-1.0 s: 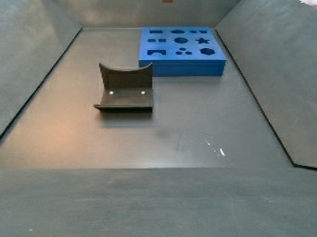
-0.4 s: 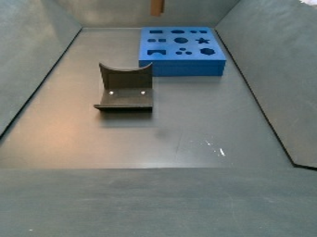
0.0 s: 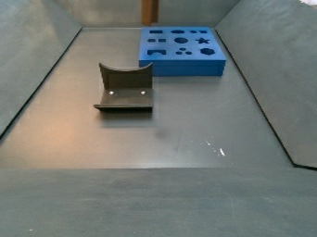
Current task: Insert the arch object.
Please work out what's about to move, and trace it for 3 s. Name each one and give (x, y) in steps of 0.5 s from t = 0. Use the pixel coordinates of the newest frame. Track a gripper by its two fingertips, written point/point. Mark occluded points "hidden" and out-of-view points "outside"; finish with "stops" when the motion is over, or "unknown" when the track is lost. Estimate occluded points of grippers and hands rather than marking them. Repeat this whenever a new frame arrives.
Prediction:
brown arch peg: (150, 12) (142, 16) (144, 18) (151, 23) (159, 26) (158, 27) (154, 28)
robot gripper: outside outside outside outside (160, 4)/(160, 1) (158, 8)/(158, 5) (154, 14)/(154, 10)

